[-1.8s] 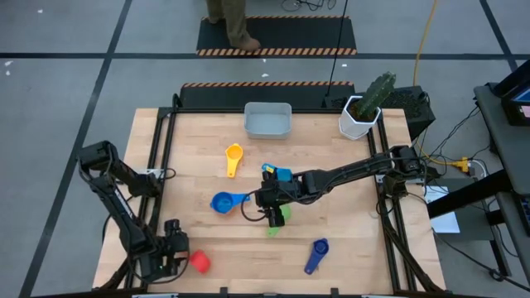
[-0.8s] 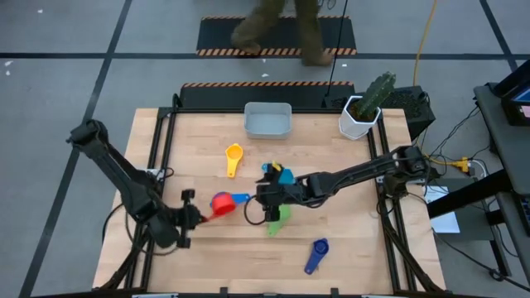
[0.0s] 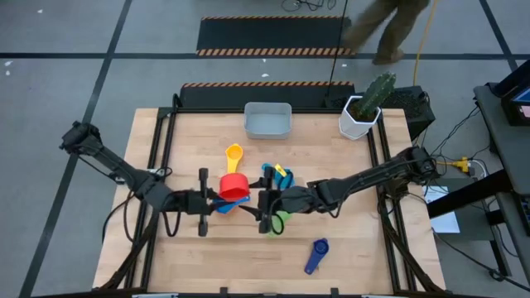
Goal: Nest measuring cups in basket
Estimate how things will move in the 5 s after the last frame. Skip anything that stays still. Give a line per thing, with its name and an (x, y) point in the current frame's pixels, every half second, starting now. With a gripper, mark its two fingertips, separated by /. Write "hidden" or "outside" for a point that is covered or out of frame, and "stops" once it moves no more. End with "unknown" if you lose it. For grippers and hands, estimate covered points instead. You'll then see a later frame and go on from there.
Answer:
red measuring cup: (234, 189) (239, 191) (245, 193) (251, 195) (254, 191) (252, 196) (253, 198) (254, 199) (256, 199) (252, 196) (238, 187)
robot's left gripper: (236, 200)/(236, 201) (245, 205)/(245, 205) (247, 206)/(247, 207) (245, 197)/(246, 205) (225, 182)/(225, 197) (232, 176)/(233, 194) (247, 185)/(246, 198) (247, 189)/(245, 197) (248, 191)/(247, 196) (244, 193)/(243, 193) (219, 181)/(219, 181)
robot's right gripper: (239, 203)/(241, 186) (240, 209)/(242, 192) (242, 207)/(243, 200) (245, 204)/(245, 203) (256, 201)/(256, 201) (255, 212)/(255, 212) (257, 213)/(257, 213) (259, 212)/(259, 212) (259, 212)/(259, 212) (256, 206)/(257, 204) (258, 205)/(259, 194)

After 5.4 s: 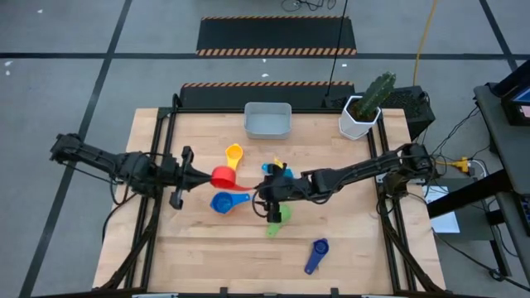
red measuring cup: (228, 179) (227, 173) (228, 171) (230, 171) (231, 170) (232, 169) (234, 167) (235, 174) (236, 180) (235, 187) (227, 195)
robot's left gripper: (213, 178)/(213, 178) (209, 171)/(209, 171) (208, 157)/(208, 157) (211, 161)/(211, 161) (214, 162)/(214, 162) (215, 160)/(215, 161) (217, 159)/(217, 159) (218, 159)/(217, 159) (211, 151)/(211, 162) (204, 143)/(205, 153) (207, 145)/(208, 154)
robot's right gripper: (253, 200)/(254, 188) (259, 183)/(260, 172) (261, 188)/(262, 183) (260, 183)/(260, 183) (257, 180)/(256, 182) (255, 177)/(255, 180) (254, 176)/(253, 179) (254, 175)/(254, 175) (254, 174)/(254, 174) (253, 184)/(253, 184) (243, 192)/(243, 192)

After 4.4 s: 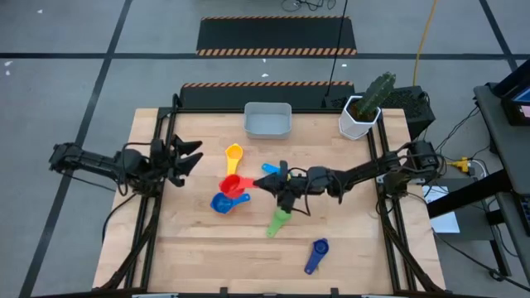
red measuring cup: (237, 185) (229, 193) (224, 198) stops
robot's right gripper: (253, 183)/(253, 183) (248, 190)/(248, 190) (238, 190)/(238, 190) (234, 194)/(233, 194) (235, 189)/(235, 189) (236, 192)/(236, 190) (238, 194)/(236, 188) (241, 197)/(238, 190) (251, 192)/(249, 184) (254, 177)/(254, 169) (243, 199)/(241, 184)

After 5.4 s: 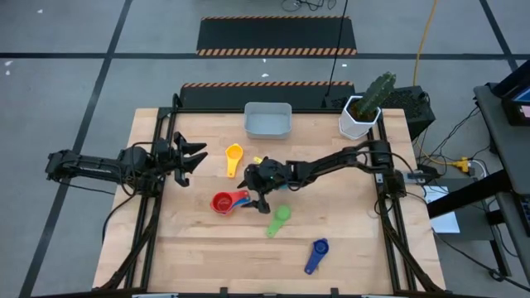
light blue measuring cup: (280, 174) (280, 174) (280, 174) (280, 174) (280, 174) (280, 174) (280, 174) (280, 174) (273, 171) (264, 174) (260, 186)
robot's left gripper: (207, 145)/(208, 153) (207, 145)/(208, 153) (206, 144)/(207, 153) (206, 144)/(207, 152) (206, 146)/(206, 154) (206, 147)/(206, 156) (206, 147)/(206, 155) (206, 147)/(205, 155) (205, 146)/(206, 155) (217, 159)/(217, 169) (225, 164)/(223, 181)
robot's right gripper: (241, 206)/(237, 188) (242, 206)/(238, 189) (243, 202)/(240, 193) (242, 202)/(240, 193) (258, 176)/(261, 163) (270, 176)/(274, 164) (279, 189)/(282, 176) (285, 188)/(286, 182) (280, 181)/(280, 181) (268, 188)/(268, 188) (272, 200)/(272, 200)

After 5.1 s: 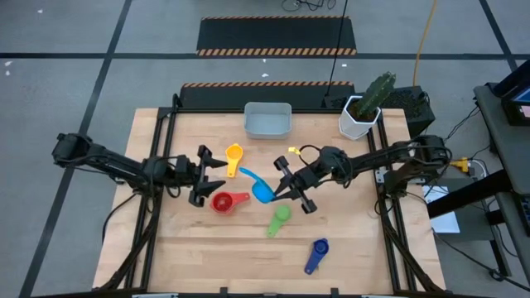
light blue measuring cup: (260, 188) (253, 201) (253, 202) (253, 203) (253, 204) (240, 186) (234, 166) (234, 170) (236, 170) (237, 170) (239, 173)
robot's left gripper: (227, 164)/(225, 182) (242, 180)/(238, 196) (250, 190)/(246, 201) (247, 194)/(246, 197) (244, 195)/(243, 195) (235, 177)/(235, 177) (232, 159)/(233, 159) (236, 164)/(236, 164) (238, 164)/(238, 164) (238, 164)/(238, 165) (231, 160)/(236, 171)
robot's right gripper: (270, 201)/(270, 201) (266, 210)/(266, 210) (268, 212)/(268, 212) (268, 213)/(268, 213) (265, 207)/(260, 202) (268, 175)/(270, 160) (257, 170)/(260, 158) (239, 170)/(240, 158) (243, 168)/(244, 160) (243, 164)/(243, 164) (250, 163)/(250, 163)

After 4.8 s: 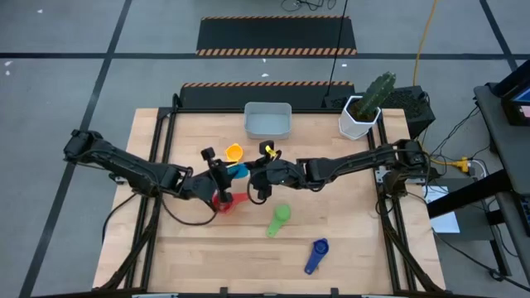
light blue measuring cup: (238, 171) (241, 177) (248, 189) (250, 195) (251, 196) (252, 196) (243, 190) (241, 195) (241, 200) (242, 205) (242, 208)
robot's left gripper: (237, 162)/(240, 169) (220, 163)/(224, 173) (228, 176)/(230, 188) (240, 193)/(239, 206) (237, 196)/(236, 209) (245, 206)/(244, 211) (239, 201)/(239, 202) (237, 209)/(236, 209) (235, 214)/(234, 215) (235, 220)/(235, 220) (236, 220)/(235, 221)
robot's right gripper: (245, 164)/(245, 164) (253, 168)/(253, 168) (266, 173)/(266, 173) (267, 181)/(267, 181) (267, 181)/(267, 181) (267, 181)/(267, 181) (267, 180)/(266, 174) (264, 186)/(263, 177) (256, 189)/(255, 182) (256, 191)/(255, 184) (253, 192)/(253, 191)

